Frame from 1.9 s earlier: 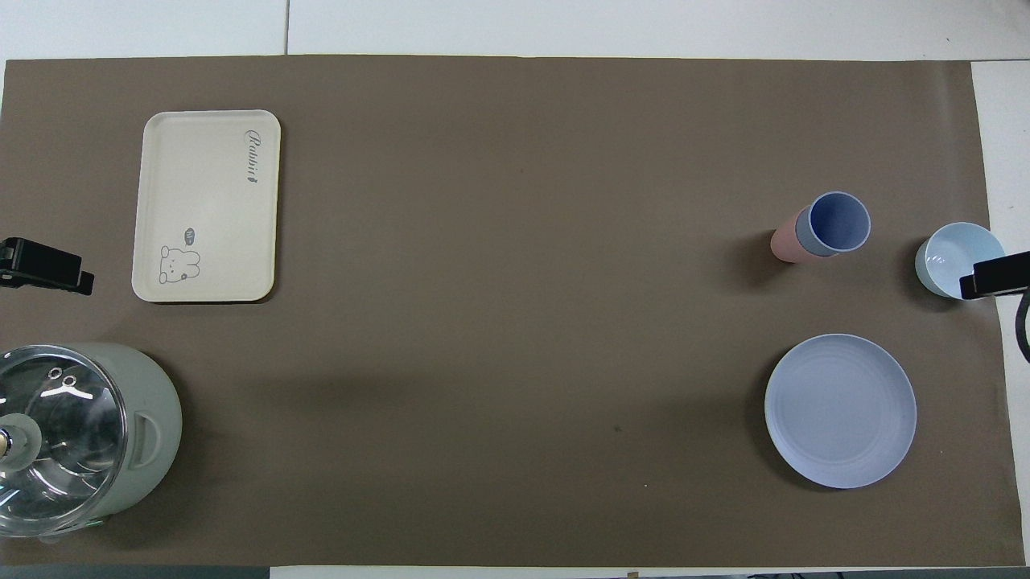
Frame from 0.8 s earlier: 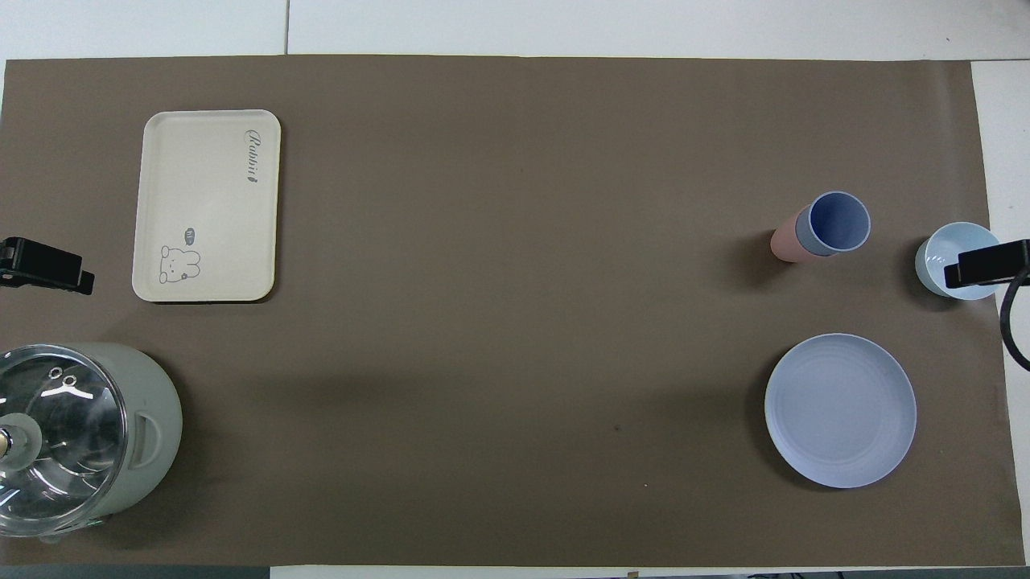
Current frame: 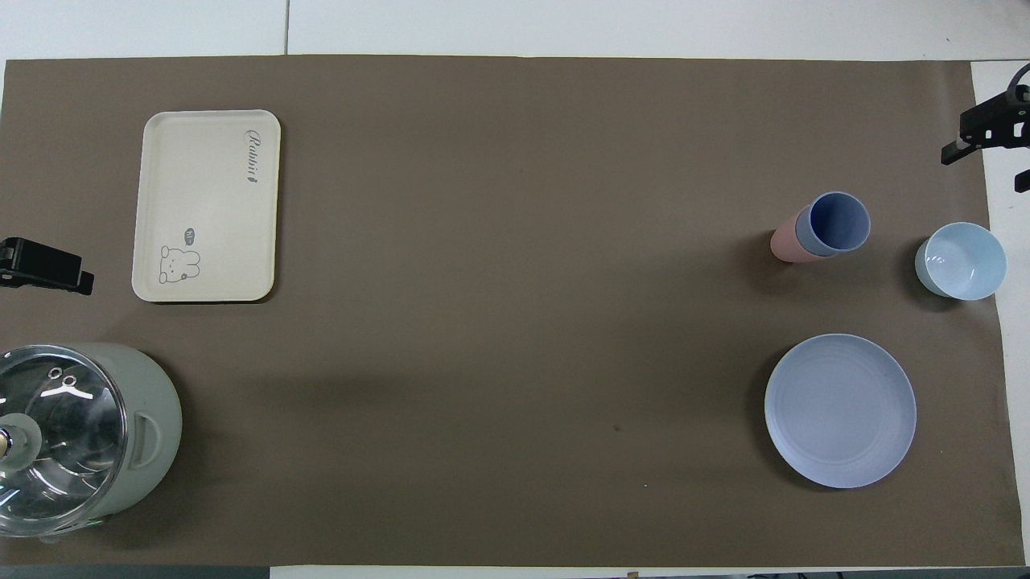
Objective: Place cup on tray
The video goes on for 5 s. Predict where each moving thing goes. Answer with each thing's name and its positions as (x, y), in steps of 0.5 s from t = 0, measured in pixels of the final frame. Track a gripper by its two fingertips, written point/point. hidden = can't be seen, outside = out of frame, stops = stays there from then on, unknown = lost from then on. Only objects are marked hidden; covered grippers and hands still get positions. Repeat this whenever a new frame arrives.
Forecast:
blue cup: (824, 227) (824, 227) (824, 227) (824, 227) (824, 227) (824, 227) (824, 227) (824, 227) (822, 226) (803, 207) (751, 187)
pink cup: (809, 233) (809, 233) (809, 233) (809, 233) (809, 233) (809, 233) (809, 233) (809, 233) (806, 232) (788, 214) (739, 196)
robot's right gripper: (1018, 181)/(948, 156) (985, 205)/(935, 168) (948, 203)/(903, 159) (880, 225)/(847, 178) (855, 231)/(829, 180) (837, 246)/(810, 196) (827, 257)/(800, 206) (818, 264)/(793, 211) (805, 264)/(784, 215) (784, 244)/(767, 200) (728, 229)/(714, 180)

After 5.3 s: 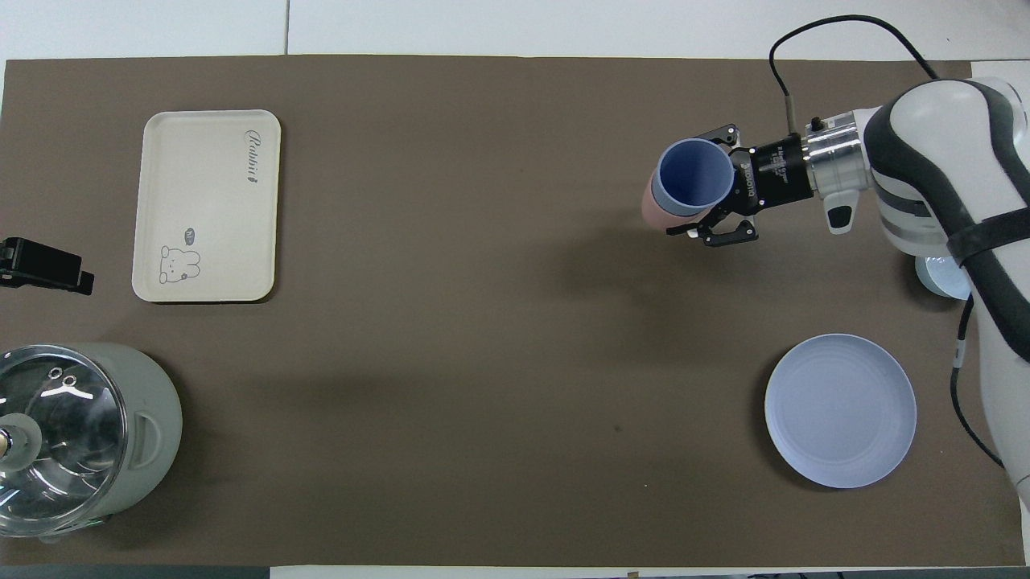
blue cup: (689, 180) (515, 191) (418, 226) (394, 233) (395, 230) (395, 228) (377, 227) (295, 209) (208, 183) (181, 180) (176, 198)
pink cup: (681, 191) (517, 202) (427, 235) (406, 241) (407, 239) (409, 238) (413, 236) (485, 212) (636, 196) (783, 215) (828, 231)
robot's left gripper: (80, 284)/outside (102, 253)/(19, 264) (297, 184)/(226, 213) (381, 201)/(317, 226) (366, 221)/(338, 231) (362, 233)/(357, 235) (341, 231)/(336, 233) (271, 221)/(267, 224) (147, 185)/(143, 187) (140, 188)/(137, 190) (140, 200)/(137, 201)
robot's right gripper: (665, 229)/(655, 178) (500, 241)/(502, 187) (422, 277)/(426, 222) (407, 278)/(414, 223) (404, 279)/(411, 223) (407, 277)/(414, 222) (406, 280)/(413, 224) (458, 254)/(465, 200) (634, 223)/(633, 169) (777, 253)/(772, 202) (809, 259)/(803, 210)

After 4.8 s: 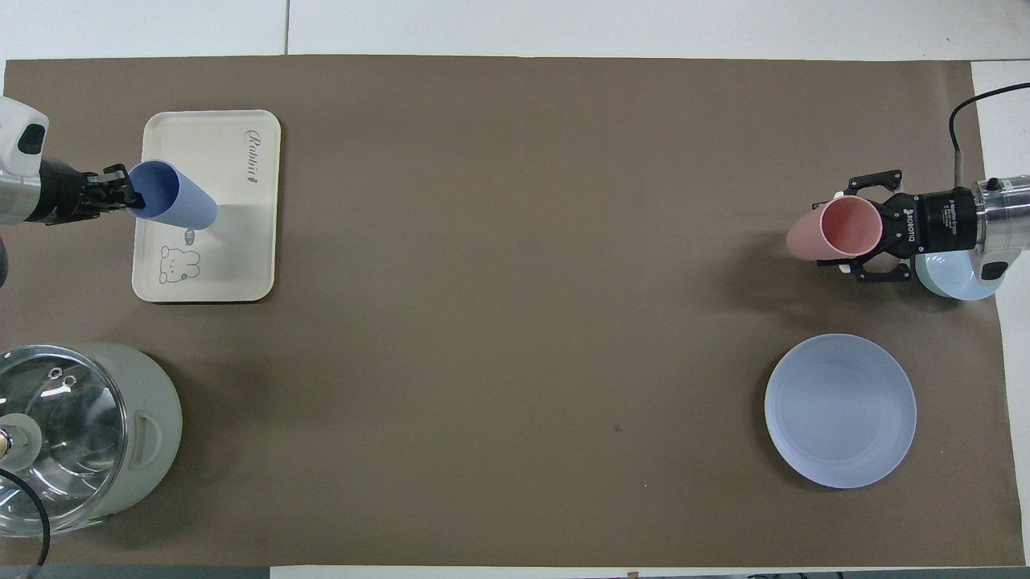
pink cup: (834, 230) (817, 231) (804, 227) stops
robot's left gripper: (134, 200)/(131, 201) (150, 208)/(147, 209) (169, 203)/(142, 214) (151, 208)/(81, 218) (127, 245)/(45, 252) (134, 255)/(51, 258) (119, 255)/(32, 253) (120, 258)/(33, 255) (113, 262)/(26, 262) (104, 256)/(16, 257) (102, 250)/(14, 251)
robot's right gripper: (814, 260)/(809, 210) (802, 262)/(795, 217) (784, 257)/(776, 212) (787, 259)/(778, 213) (814, 264)/(801, 209) (889, 254)/(868, 195) (946, 246)/(908, 185) (1018, 252)/(943, 223) outside/(988, 277) outside/(950, 275) outside/(953, 269)

